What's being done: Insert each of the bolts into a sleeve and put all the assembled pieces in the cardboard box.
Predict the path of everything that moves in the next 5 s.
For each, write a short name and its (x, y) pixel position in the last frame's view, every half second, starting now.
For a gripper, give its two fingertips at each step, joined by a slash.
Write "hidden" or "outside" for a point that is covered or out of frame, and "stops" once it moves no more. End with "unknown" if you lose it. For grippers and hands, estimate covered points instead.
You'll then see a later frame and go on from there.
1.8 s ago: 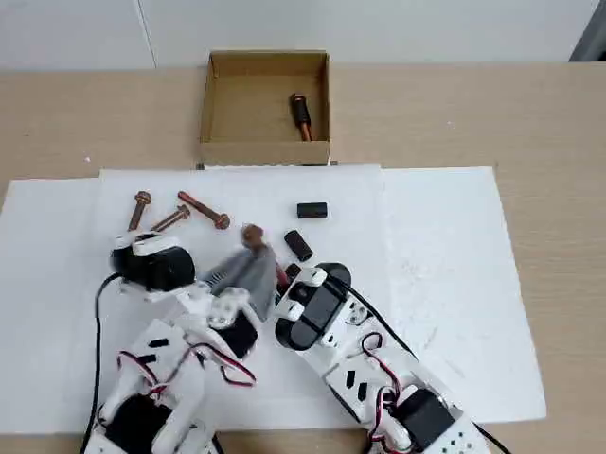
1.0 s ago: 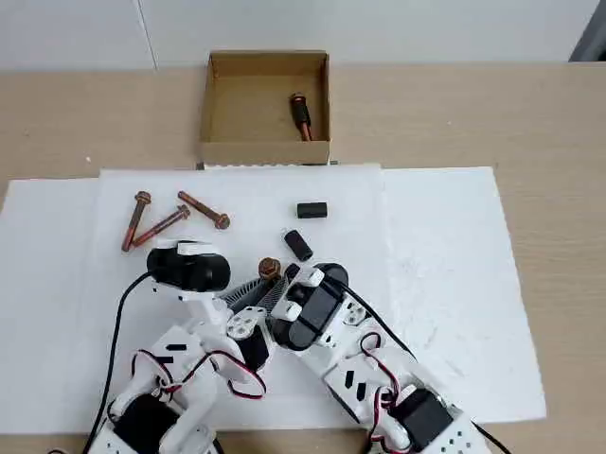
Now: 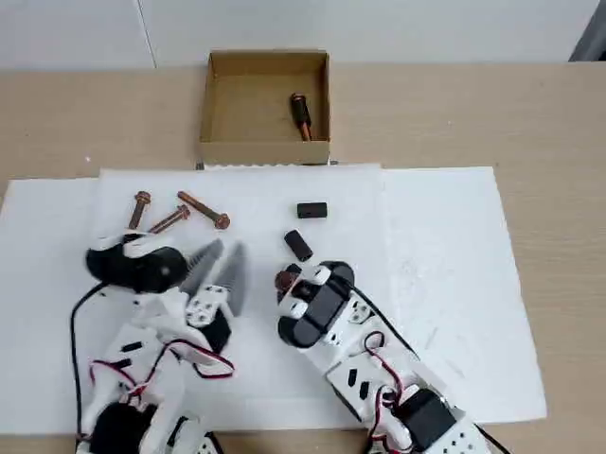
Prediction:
copper flange bolt: (300, 300) (369, 264) (382, 236) (355, 144) (305, 113) hidden hidden hidden hidden hidden hidden
black sleeve: (294, 293) (365, 256) (380, 230) (354, 139) (302, 112) (278, 118) hidden hidden hidden hidden hidden
left gripper: (221, 240)/(241, 242) (163, 240)/(181, 241) (170, 250)/(190, 249) stops
right gripper: (283, 296)/(300, 283) (351, 255)/(374, 249) (365, 227)/(388, 224) (341, 143)/(365, 140) (297, 119)/(315, 108) (271, 127)/(287, 113) (261, 136)/(290, 109) (270, 139)/(298, 115) (288, 179)/(315, 162) (297, 210)/(323, 197) (293, 227)/(317, 215)

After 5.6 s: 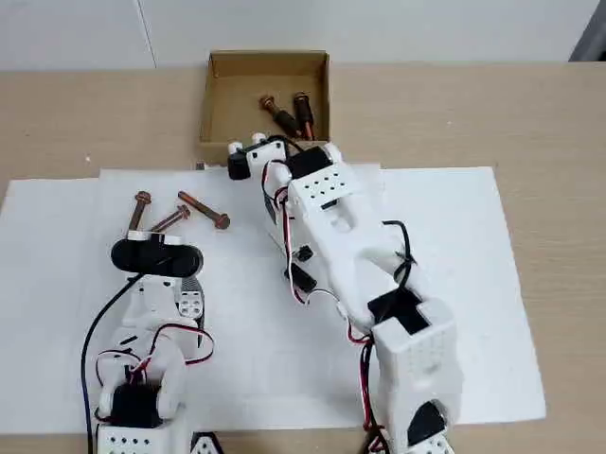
black sleeve: (298, 245) hidden hidden hidden (443, 265) (447, 280) (449, 273) (449, 270) (449, 270) (449, 270) (460, 259)
left gripper: (170, 250)/(190, 249) (170, 250)/(190, 249) (170, 250)/(190, 249) (155, 240)/(174, 240) (128, 223)/(147, 224) (137, 219)/(156, 225) (148, 215)/(169, 231) (157, 210)/(178, 228) (160, 213)/(179, 229) (166, 218)/(175, 226) (177, 161)/(187, 168)
right gripper: (287, 249)/(310, 236) (291, 237)/(312, 225) (296, 224)/(315, 214) (343, 236)/(362, 229) (419, 262)/(439, 261) (436, 282)/(458, 284) (437, 276)/(459, 278) (437, 273)/(459, 275) (437, 273)/(459, 275) (437, 273)/(459, 275) (448, 265)/(471, 267)

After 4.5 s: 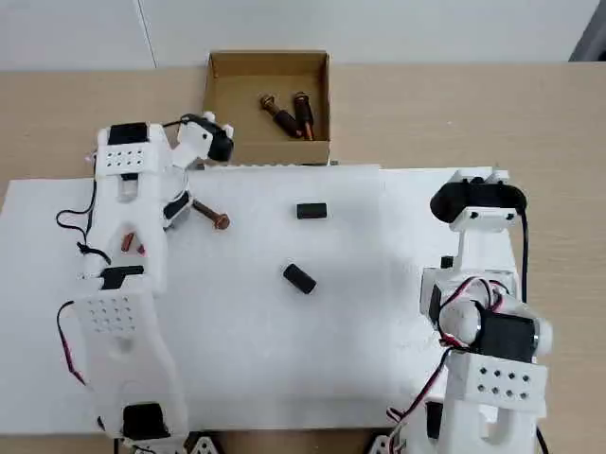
copper flange bolt: (164, 229) hidden (206, 192) (206, 212) (209, 233) (223, 246) (245, 240) (260, 249) (271, 267) (288, 289) (294, 296)
black sleeve: (449, 270) (460, 259) (469, 270) (420, 274) (373, 280) (314, 271) (289, 286) stops
left gripper: (166, 218)/(175, 226) (177, 161)/(187, 168) (202, 181)/(217, 187) (197, 196)/(217, 203) (196, 219)/(215, 219) (203, 233)/(221, 228) (223, 228)/(242, 220) (239, 234)/(257, 226) (250, 253)/(268, 247) (262, 269)/(285, 274) (241, 259)/(270, 268)
right gripper: (437, 273)/(459, 275) (448, 265)/(471, 267) (453, 269)/(479, 270) (403, 271)/(429, 268) (360, 283)/(382, 274) (305, 279)/(324, 266) (278, 292)/(297, 279) stops

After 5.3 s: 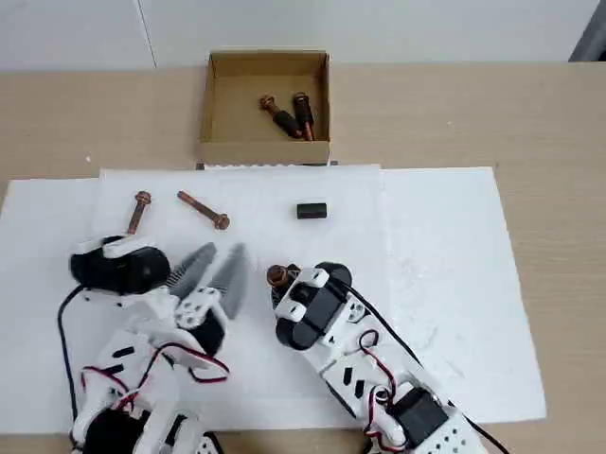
copper flange bolt: (280, 115) (280, 115) (280, 115) (280, 115) (286, 113) (292, 110) stops
copper flange bolt: (294, 296) (354, 263) (348, 223) (289, 124) (272, 132) (256, 139) (252, 143) hidden hidden (251, 145) (251, 145)
black sleeve: (286, 122) (286, 122) (286, 122) hidden hidden hidden (297, 114) stops
black sleeve: (288, 288) (348, 258) (346, 220) (289, 122) (275, 131) (262, 141) hidden hidden hidden hidden hidden
copper bolt with black sleeve: (304, 115) (304, 115) (304, 115) hidden hidden (316, 113) stops
left gripper: (213, 244)/(241, 244) (159, 243)/(182, 243) (166, 252)/(188, 251) stops
right gripper: (276, 294)/(295, 281) (335, 257)/(359, 252) (330, 224)/(356, 217) (283, 135)/(304, 124) (272, 136)/(295, 120) (261, 137)/(287, 116) (267, 160)/(294, 141) (270, 195)/(297, 178) (268, 236)/(294, 220) (277, 270)/(302, 255) (283, 281)/(304, 267)

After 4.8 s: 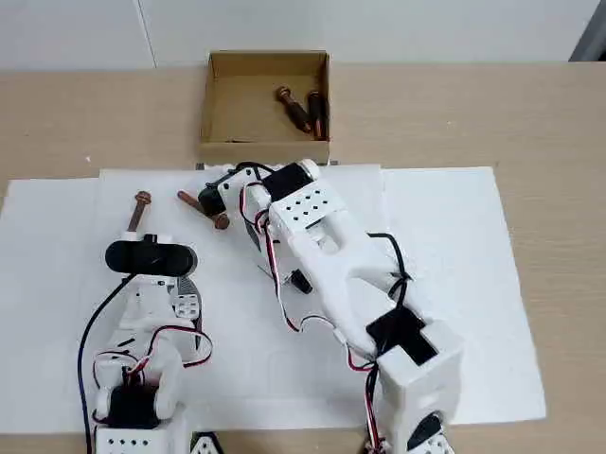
black sleeve: (298, 279) (299, 279) (294, 274) (337, 277) (381, 280) (402, 294) (405, 297) (405, 297) (405, 297) (405, 297) (409, 293)
black sleeve: hidden hidden hidden hidden (310, 218) (310, 218) (310, 218) (310, 218) (307, 219) (302, 223) (300, 226)
thin white foam sheet: (240, 283) (238, 285) (235, 287) (235, 287) (235, 287) (235, 287) (235, 287) (235, 287) (231, 287) (223, 287) (219, 287)
left gripper: (166, 252)/(188, 251) (166, 252)/(188, 251) (166, 252)/(188, 251) (140, 238)/(164, 238) (114, 225)/(140, 226) (105, 202)/(132, 204) (97, 204)/(123, 211) (108, 209)/(132, 219) (120, 211)/(141, 220) (128, 209)/(140, 214) (134, 209)/(147, 213)
right gripper: (280, 281)/(305, 265) (287, 281)/(303, 270) (283, 277)/(299, 266) (326, 278)/(344, 269) (369, 279)/(390, 273) (391, 291)/(412, 286) (394, 294)/(415, 289) stops

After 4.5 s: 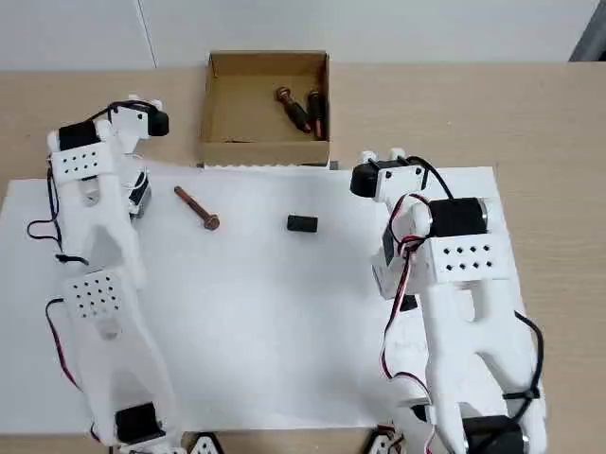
copper flange bolt: hidden hidden hidden (154, 218) (182, 224) (207, 232) (226, 232) (248, 234) (270, 252) (282, 258) (284, 258)
black sleeve: (405, 297) (409, 293) (413, 290) (415, 287) (402, 290) (364, 296) (319, 294) (299, 290) (300, 290) hidden hidden
left gripper: (128, 209)/(140, 214) (134, 209)/(147, 213) (139, 209)/(154, 213) (148, 209)/(164, 213) (173, 214)/(192, 215) (196, 222)/(215, 219) (215, 225)/(234, 220) (237, 227)/(256, 222) (257, 240)/(276, 237) (269, 249)/(288, 247) (271, 251)/(290, 249)
right gripper: (394, 294)/(415, 289) (396, 291)/(419, 287) (399, 289)/(423, 285) (400, 286)/(426, 282) (387, 289)/(413, 284) (353, 299)/(375, 289) (309, 300)/(329, 287) (286, 297)/(307, 283) stops

